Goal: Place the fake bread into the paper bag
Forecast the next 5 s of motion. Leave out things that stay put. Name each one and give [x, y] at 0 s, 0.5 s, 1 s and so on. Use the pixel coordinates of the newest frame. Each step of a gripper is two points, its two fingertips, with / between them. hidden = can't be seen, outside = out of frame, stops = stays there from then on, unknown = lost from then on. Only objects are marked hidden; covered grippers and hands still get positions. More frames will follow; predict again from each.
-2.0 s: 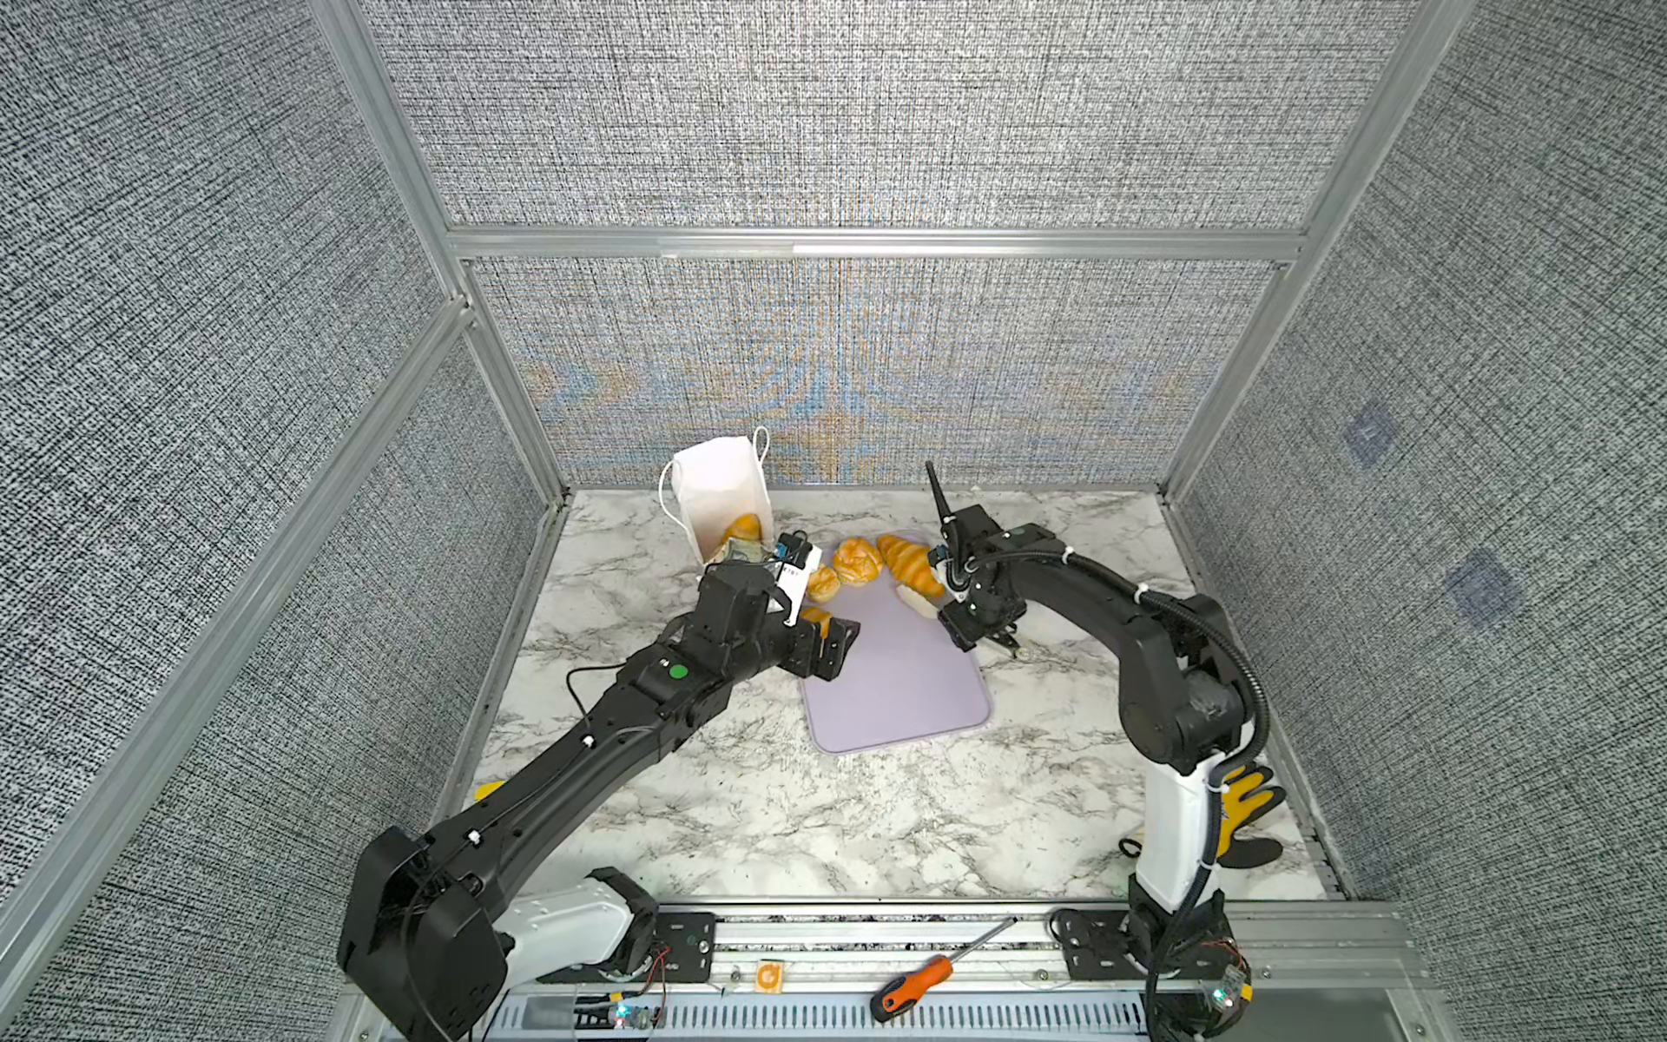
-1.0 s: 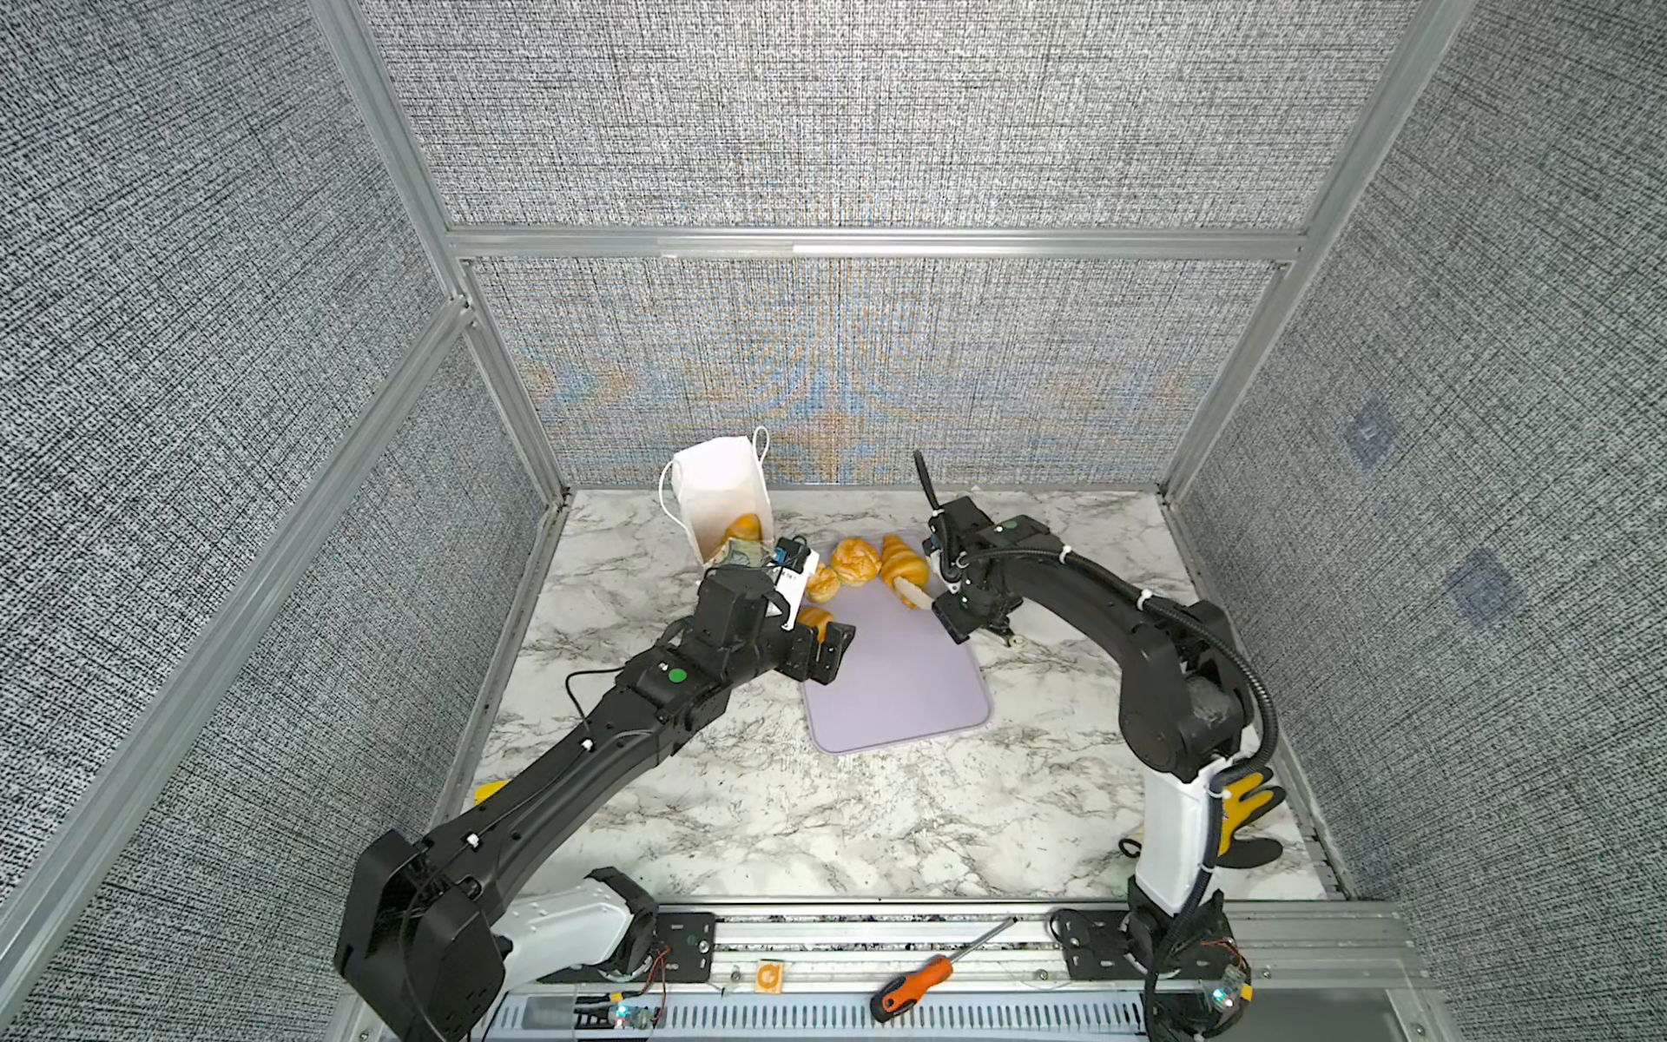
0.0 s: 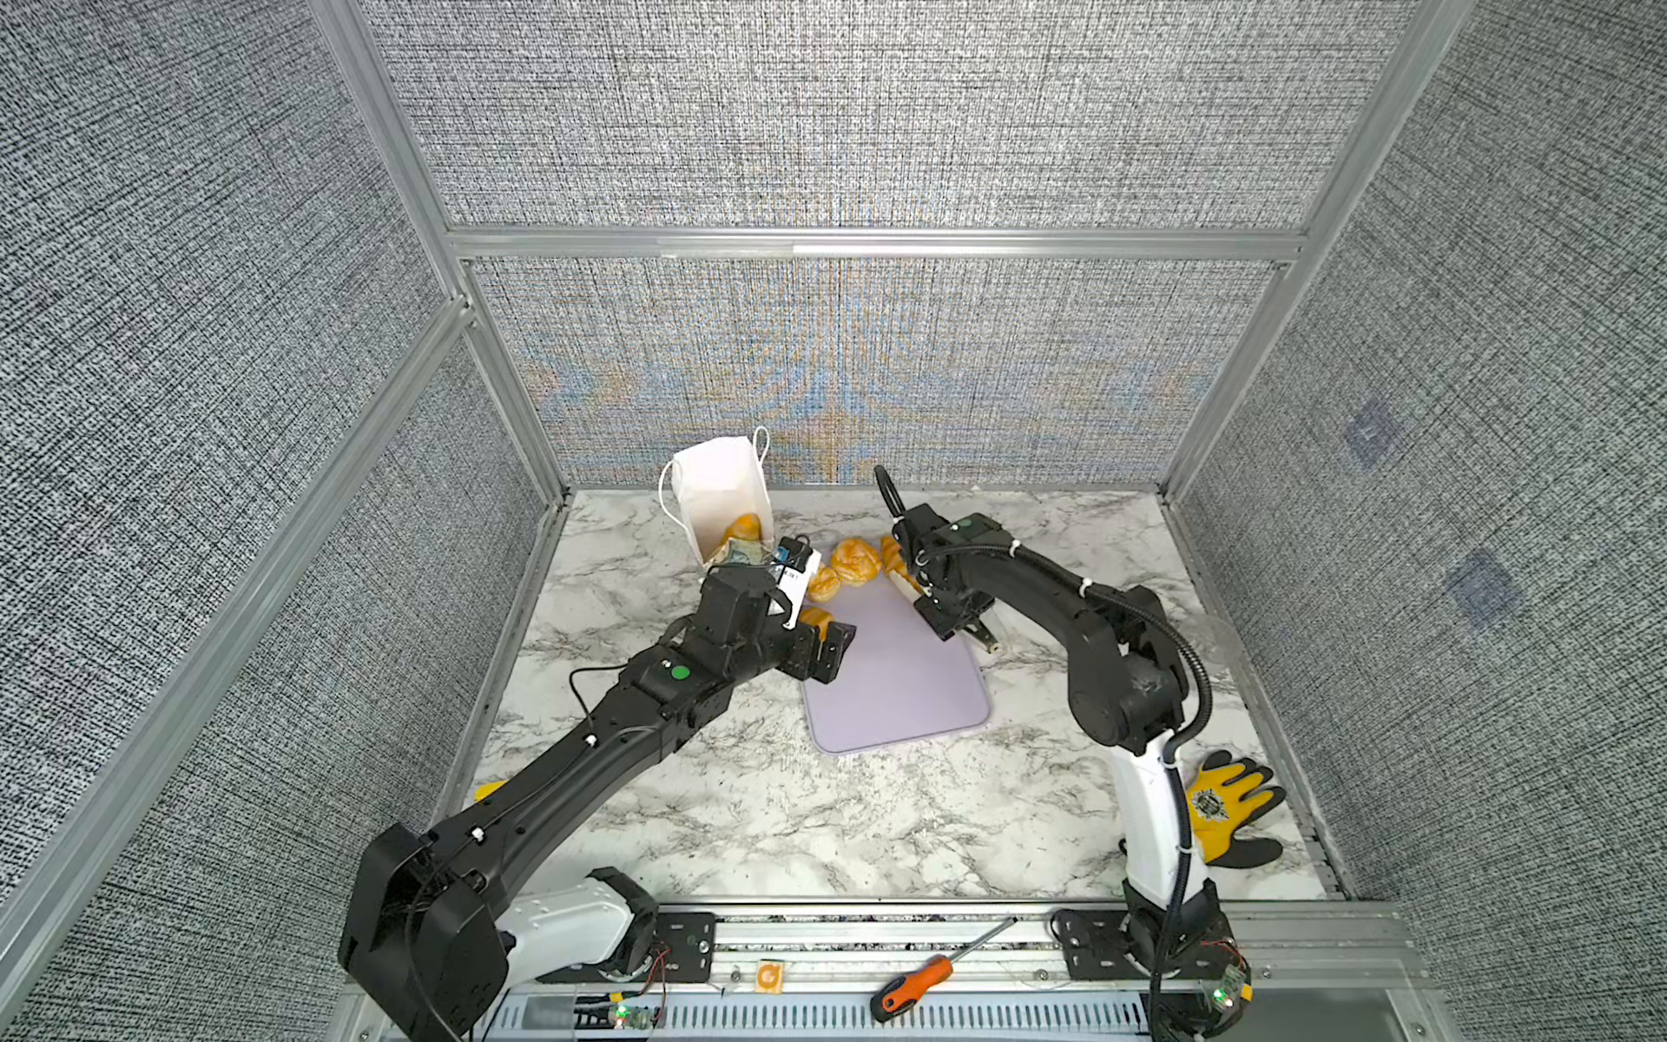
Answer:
long croissant: [901, 565] [912, 598] [911, 607] [908, 603] [908, 602] [912, 598] [914, 590] [902, 574] [878, 552] [836, 521] [789, 485]
left gripper: [852, 628]/[818, 623] [852, 628]/[818, 623] [853, 628]/[819, 623] [853, 628]/[819, 623] [850, 628]/[816, 623] [842, 627]/[809, 621] [831, 623]/[799, 618] [816, 612]/[787, 607] [792, 601]/[767, 596] [742, 581]/[721, 578] [703, 568]/[685, 573]
right gripper: [883, 570]/[909, 539] [895, 606]/[925, 570] [888, 619]/[923, 578] [883, 614]/[914, 579] [886, 610]/[911, 582] [890, 606]/[915, 580] [889, 596]/[917, 570] [874, 579]/[906, 555] [845, 555]/[885, 536] [805, 529]/[847, 508] [758, 498]/[802, 477]

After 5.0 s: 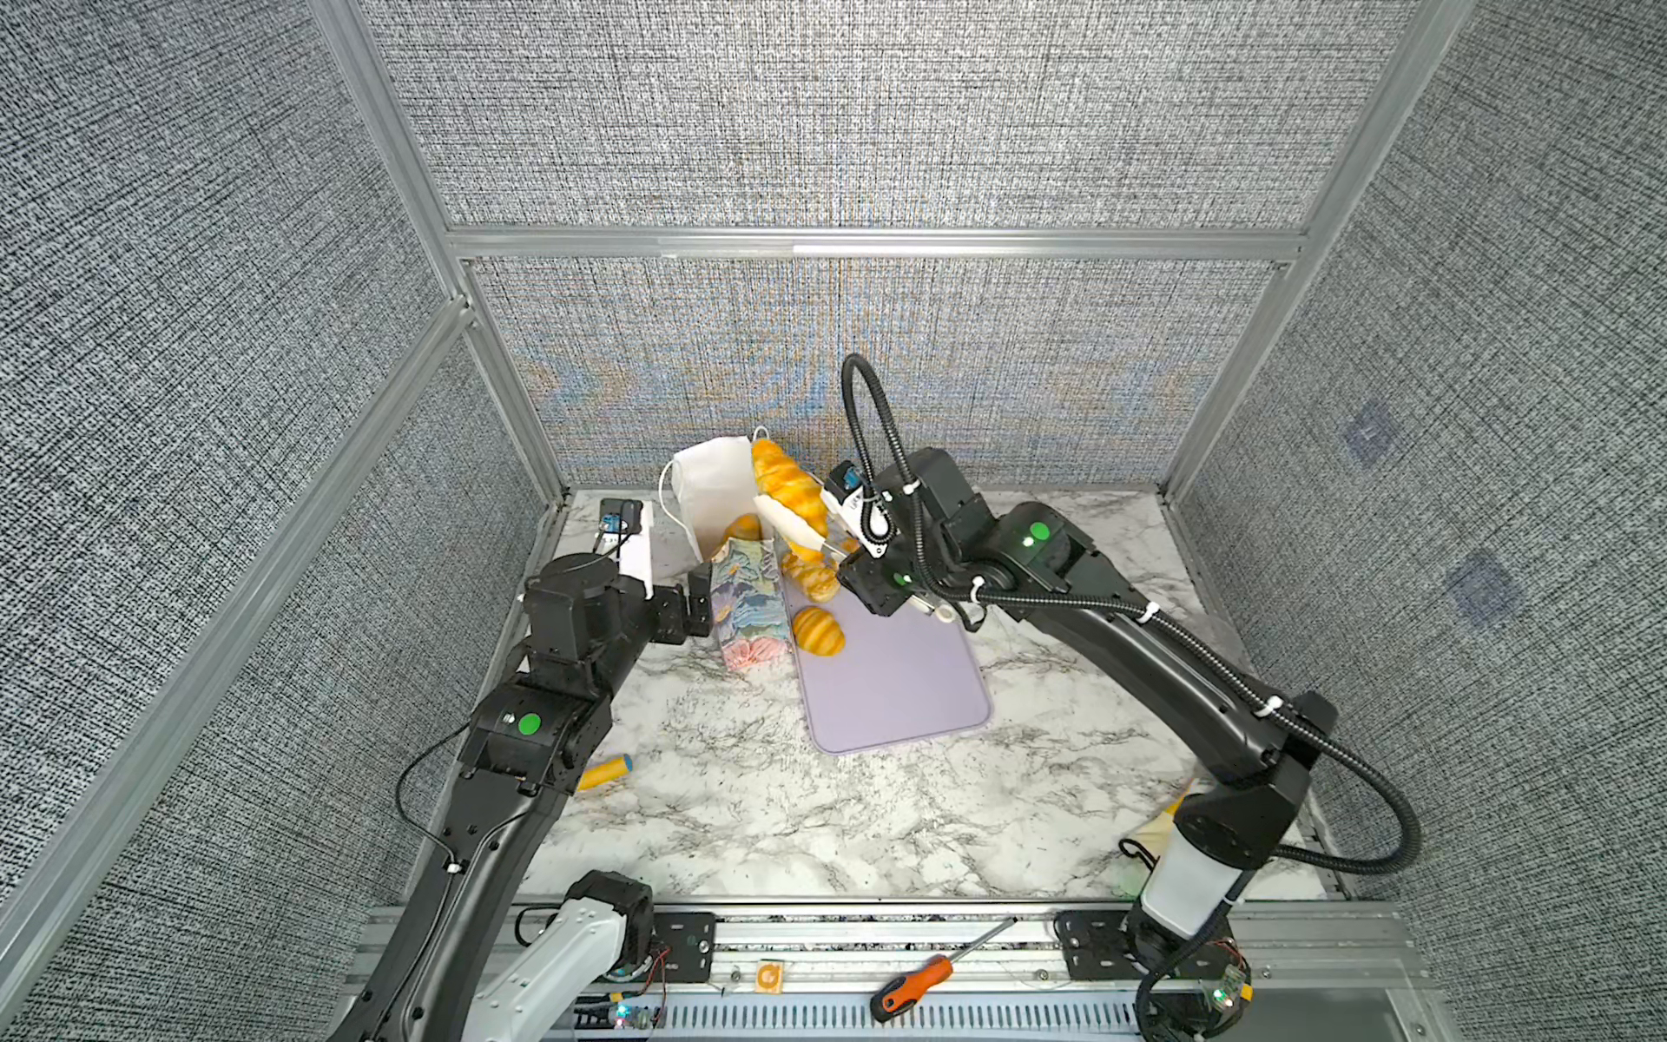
long croissant: [789, 485] [727, 474] [718, 466] [725, 485] [735, 532] stops
left gripper: [703, 568]/[685, 573] [693, 576]/[675, 578] [698, 579]/[679, 582] [703, 582]/[684, 584] [707, 583]/[687, 586] [706, 584]/[686, 588] [722, 584]/[698, 591] [742, 606]/[713, 610] [768, 643]/[737, 643] stops
right gripper: [758, 498]/[802, 477] [693, 485]/[737, 461] [683, 477]/[729, 456] [688, 475]/[738, 451] [694, 472]/[752, 440] [723, 484]/[782, 442] [769, 560]/[827, 516] [796, 623]/[850, 581] [810, 649]/[857, 607] [801, 651]/[842, 613] [798, 637]/[835, 608]

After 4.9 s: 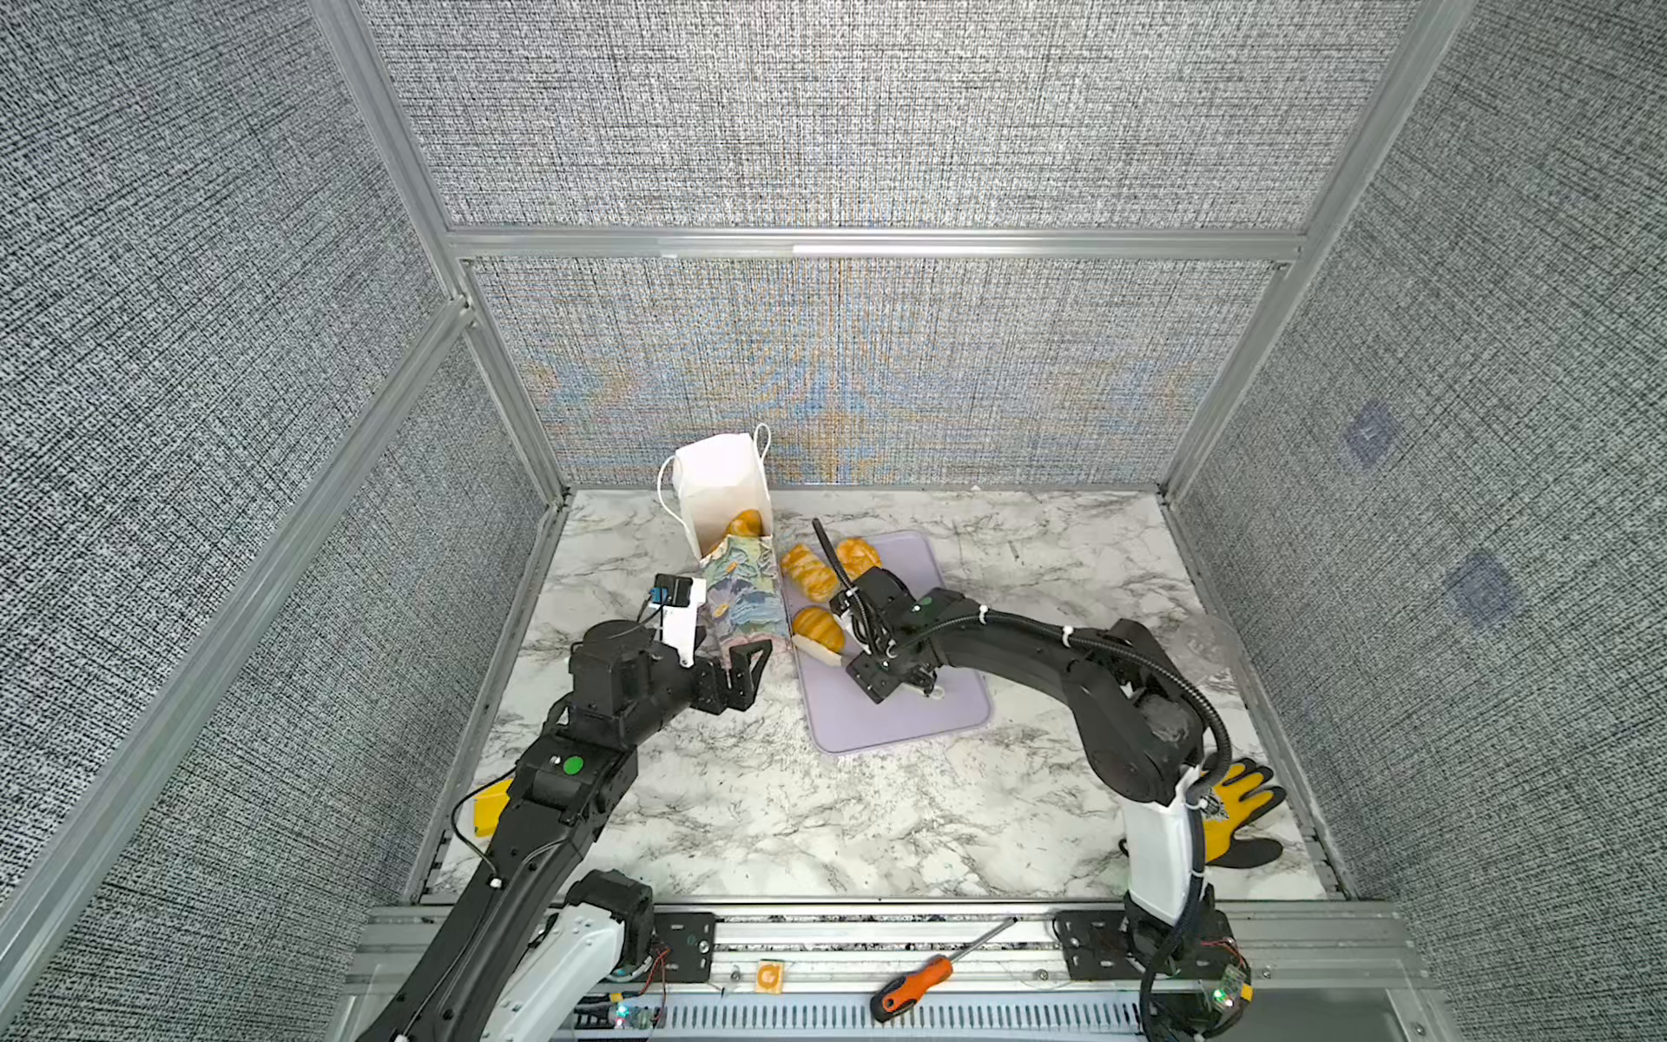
striped oval bun: [818, 630] [835, 630] [849, 638] [860, 630] [860, 610] [847, 582] [826, 558] [792, 531] [742, 500] [724, 474] [729, 482]
left gripper: [768, 641]/[737, 643] [768, 639]/[737, 640] [768, 633]/[737, 636] [768, 620]/[737, 625] [766, 609]/[735, 614] [757, 598]/[727, 603] [743, 589]/[716, 594] [729, 583]/[703, 588] [703, 573]/[680, 581] [703, 584]/[680, 589] [698, 586]/[675, 591]
right gripper: [794, 638]/[833, 607] [813, 635]/[841, 611] [826, 641]/[852, 620] [836, 630]/[865, 612] [834, 607]/[865, 592] [823, 579]/[858, 566] [804, 557]/[842, 544] [769, 531]/[810, 518] [719, 500]/[763, 487] [698, 472]/[745, 461] [701, 482]/[747, 466]

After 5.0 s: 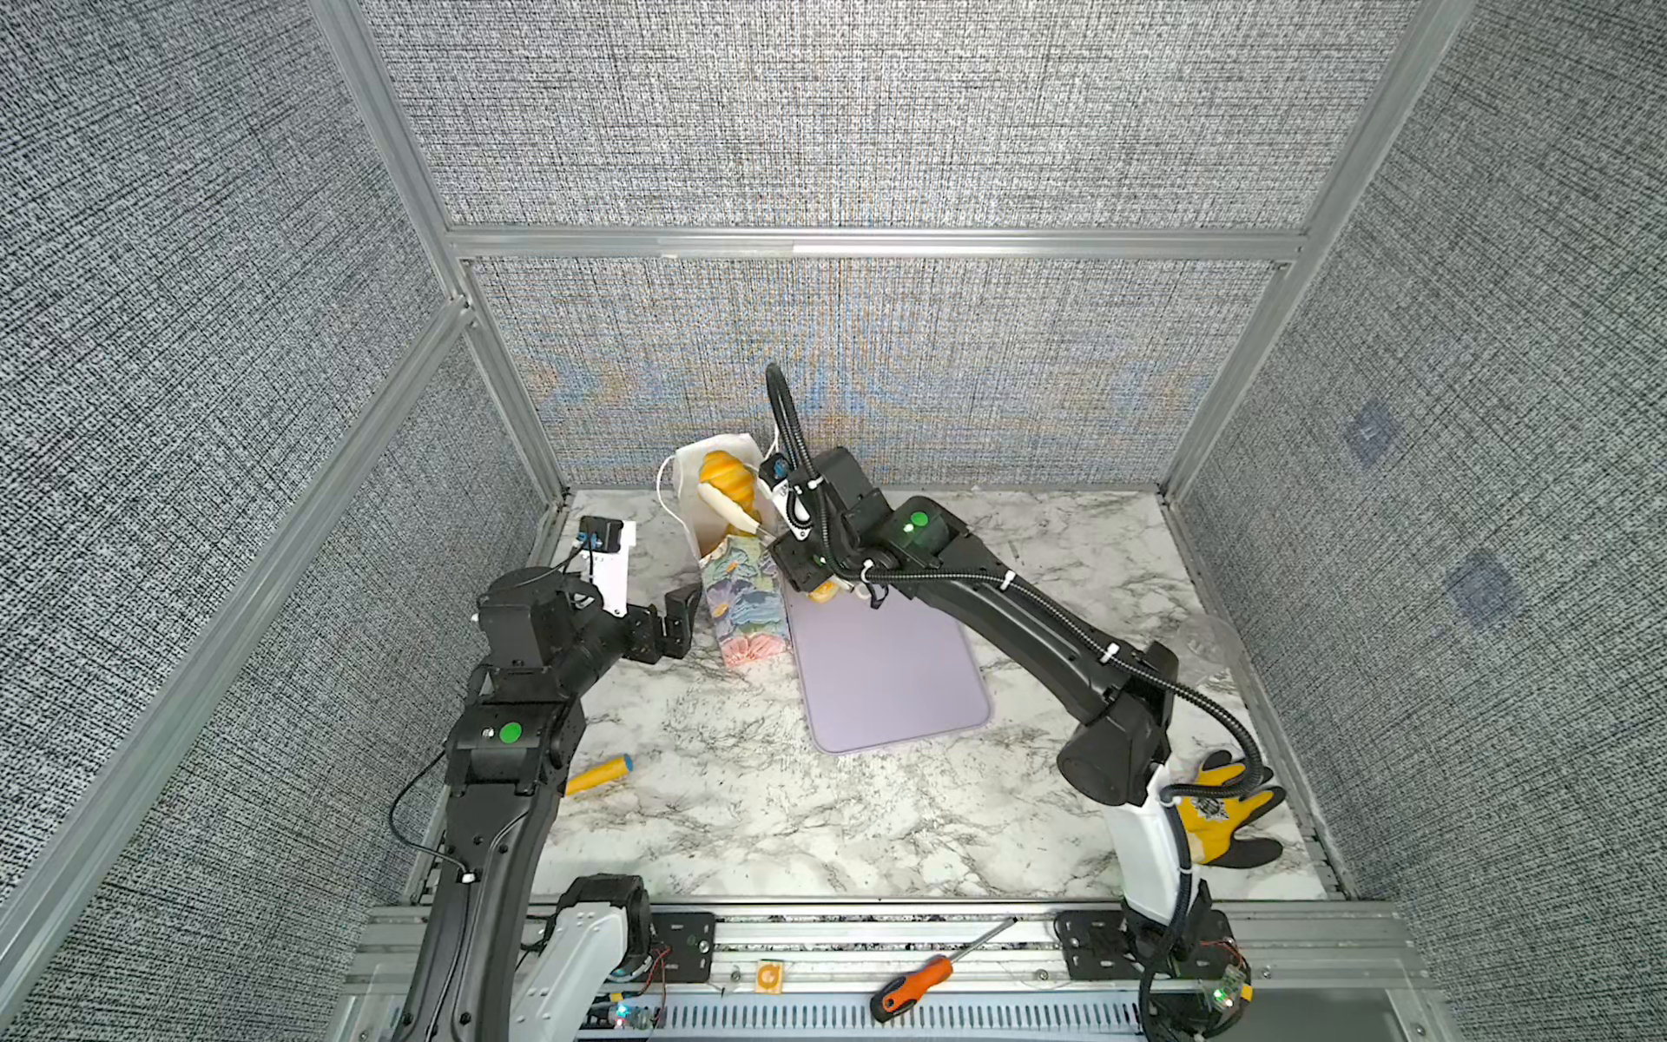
left gripper: [698, 586]/[675, 591] [692, 585]/[668, 590] [704, 593]/[677, 600] [726, 603]/[697, 609] [750, 613]/[719, 618] [772, 616]/[741, 621] stops
right gripper: [701, 482]/[747, 466] [705, 476]/[761, 445] [740, 477]/[793, 444] [803, 501]/[858, 475] [864, 526]/[921, 505] [869, 551]/[919, 528] [858, 570]/[902, 538] [848, 585]/[886, 546] [840, 580]/[874, 542] [838, 577]/[868, 547] [849, 590]/[878, 562]

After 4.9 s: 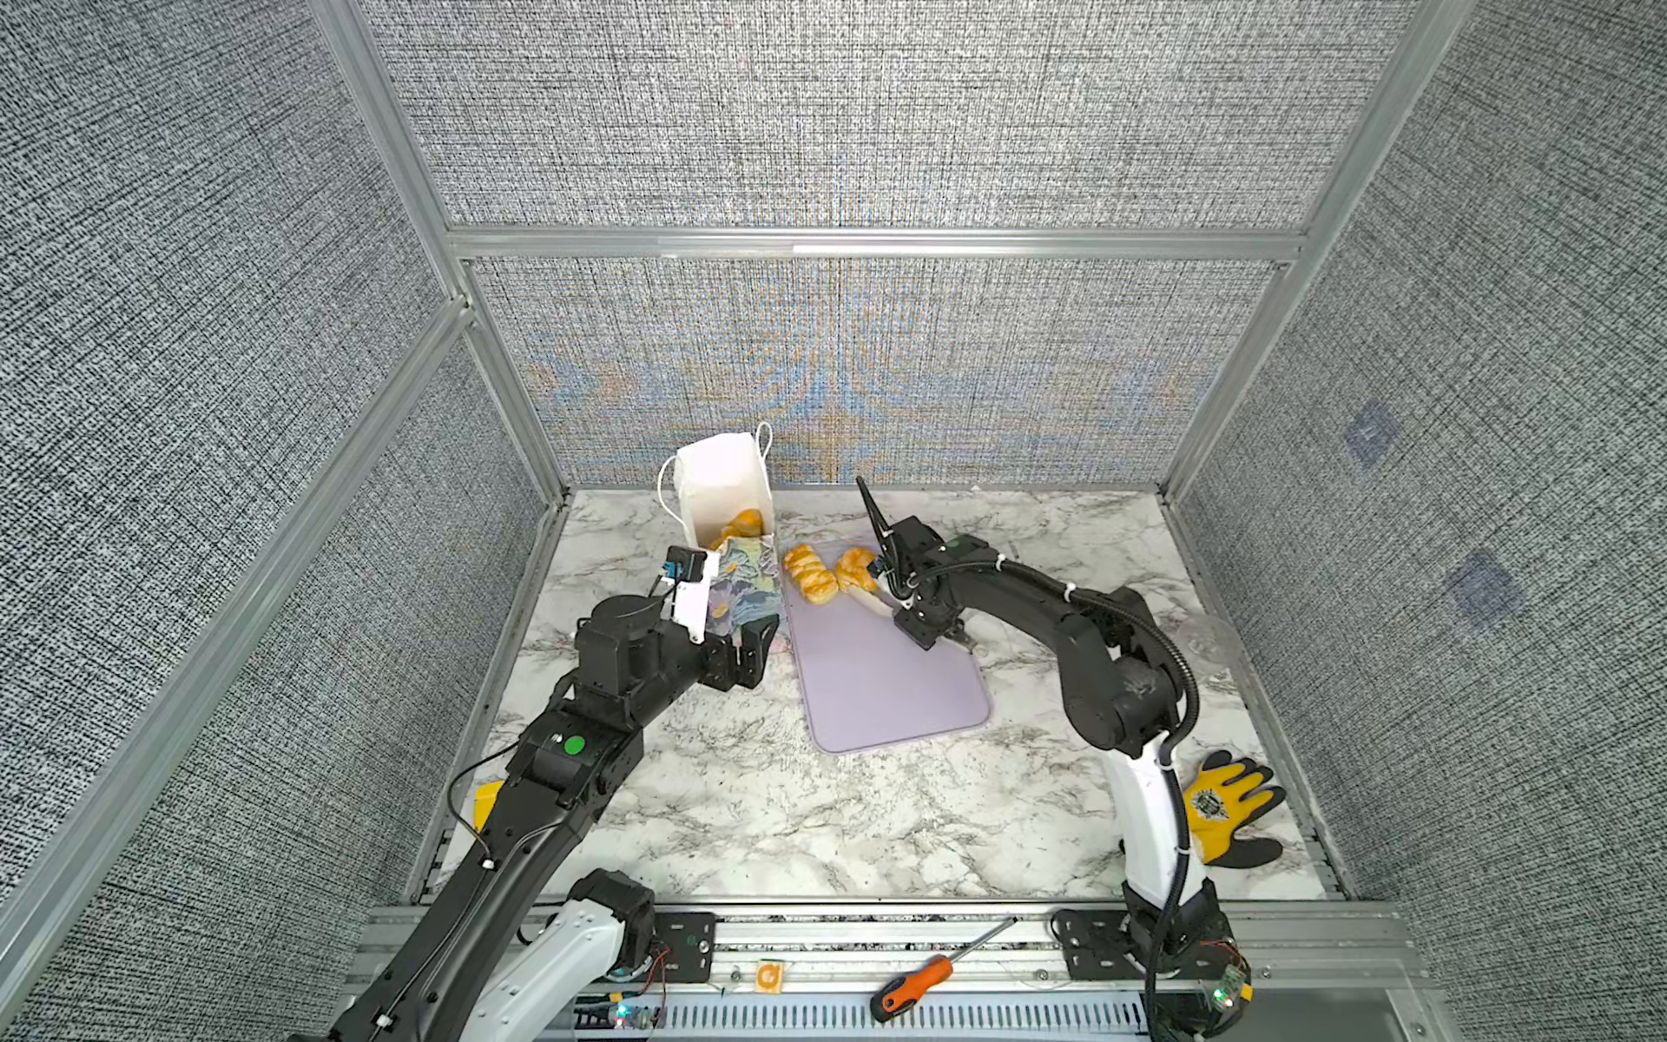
round knotted pastry: [860, 570] [880, 607] [880, 607] [880, 605] [880, 604] [888, 603] [885, 582] [873, 561] [844, 547] [785, 526] [727, 492]
left gripper: [774, 617]/[747, 623] [776, 620]/[747, 623] [779, 622]/[750, 625] [779, 623]/[750, 625] [776, 623]/[748, 625] [775, 619]/[746, 622] [768, 615]/[741, 619] [755, 607]/[731, 613] [740, 596]/[718, 601] [718, 588]/[700, 593] [698, 589]/[682, 594]
right gripper: [844, 581]/[873, 555] [870, 625]/[901, 589] [863, 625]/[894, 589] [855, 613]/[886, 584] [857, 605]/[883, 586] [861, 603]/[888, 585] [855, 584]/[888, 565] [842, 564]/[880, 546] [811, 550]/[854, 531] [747, 532]/[799, 512] [688, 498]/[745, 477]

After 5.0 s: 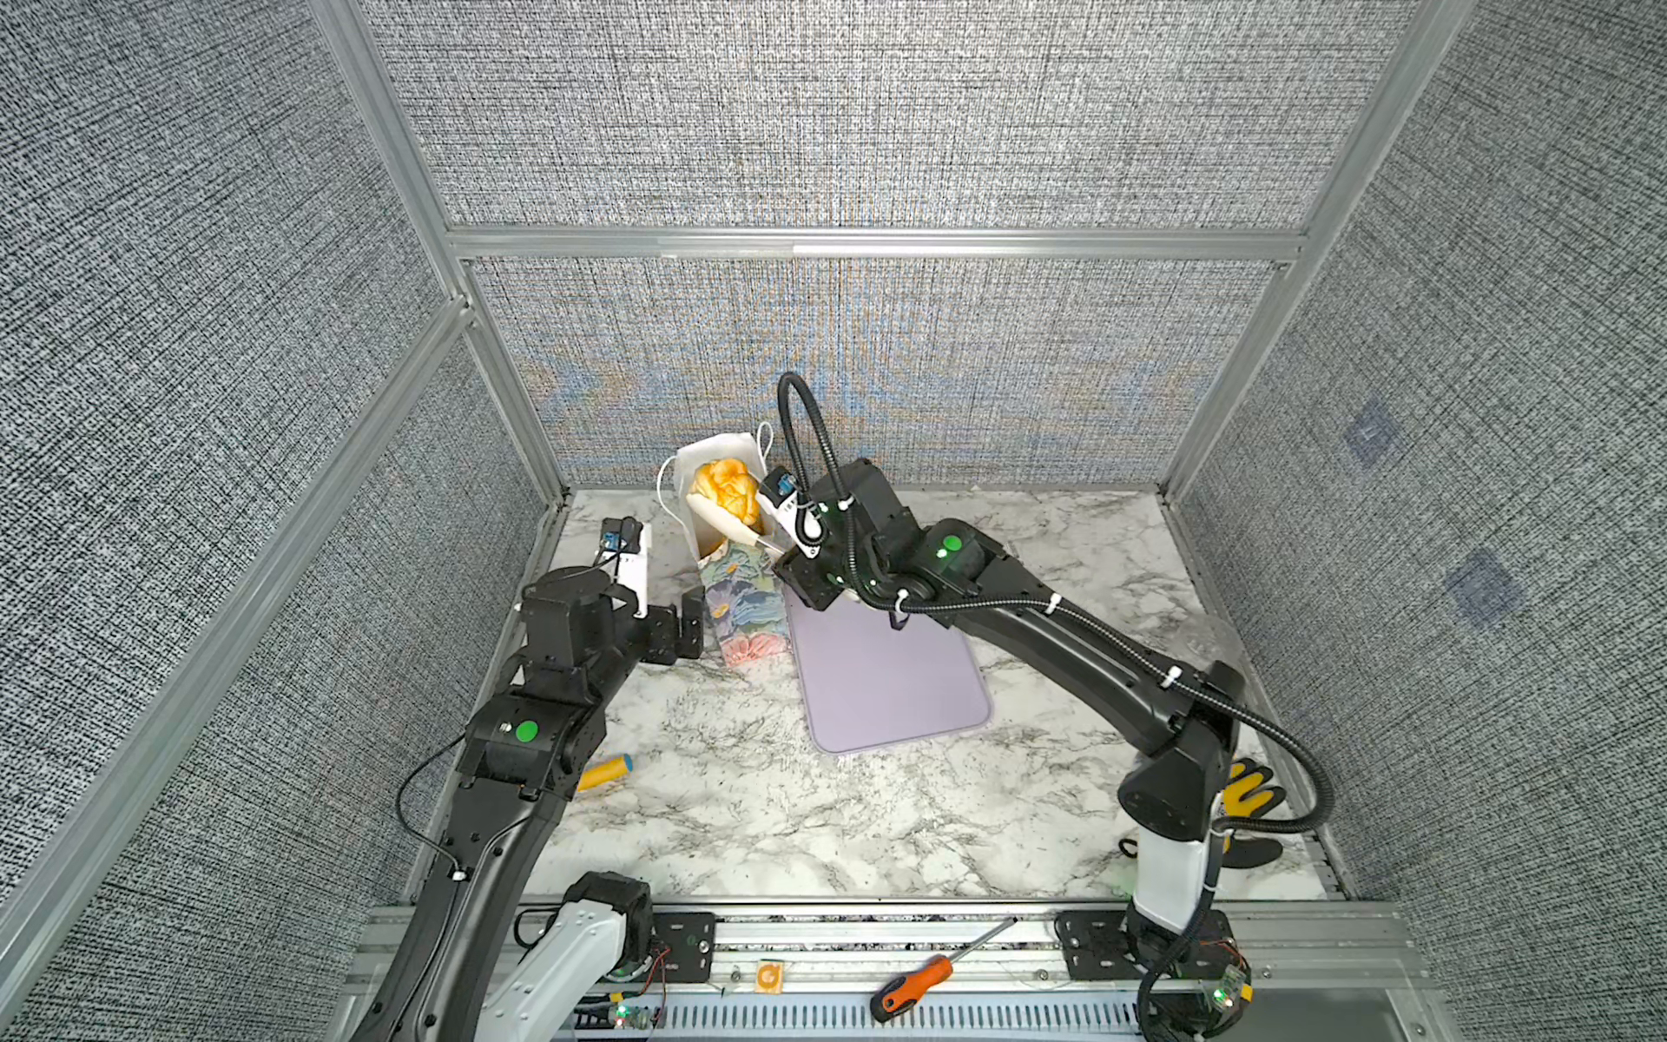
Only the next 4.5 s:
round knotted pastry: [727, 492] [724, 485] [726, 518] [727, 544] stops
left gripper: [698, 589]/[682, 594] [698, 591]/[682, 597] [701, 590]/[684, 595] [707, 592]/[687, 597] [730, 610]/[705, 614] [759, 626]/[730, 630] [774, 635]/[746, 637] stops
right gripper: [688, 498]/[745, 477] [685, 487]/[742, 469] [688, 489]/[752, 459] [699, 491]/[767, 450] [751, 507]/[813, 462] [805, 544]/[866, 504] [821, 582]/[870, 544] [810, 601]/[852, 558] [801, 598]/[839, 556] [793, 590]/[829, 551]

